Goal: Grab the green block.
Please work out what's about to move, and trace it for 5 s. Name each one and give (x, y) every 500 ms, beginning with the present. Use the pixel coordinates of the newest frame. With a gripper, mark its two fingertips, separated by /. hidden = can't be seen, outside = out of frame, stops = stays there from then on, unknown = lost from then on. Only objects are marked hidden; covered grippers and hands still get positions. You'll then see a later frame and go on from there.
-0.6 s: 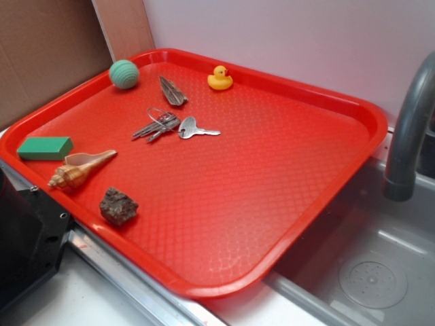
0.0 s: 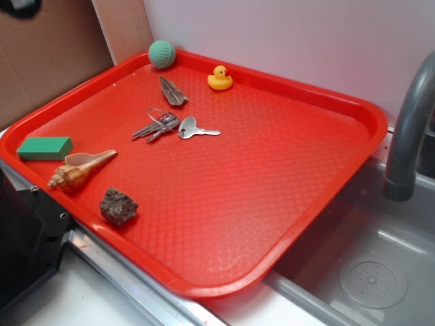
green block: (45, 148) (45, 148) (45, 148) (45, 148) (45, 148) (45, 148) (45, 148) (44, 144) (49, 130) (57, 108) (75, 65)
robot's right gripper: outside/(29, 7) outside/(48, 54) (0, 58)/(50, 69) (30, 81)/(53, 98) (42, 101)/(46, 126) (42, 128)/(47, 157) (42, 139)/(49, 170) (41, 142)/(50, 163) (45, 139)/(60, 153) (55, 107)/(76, 119) (73, 61)/(100, 72)

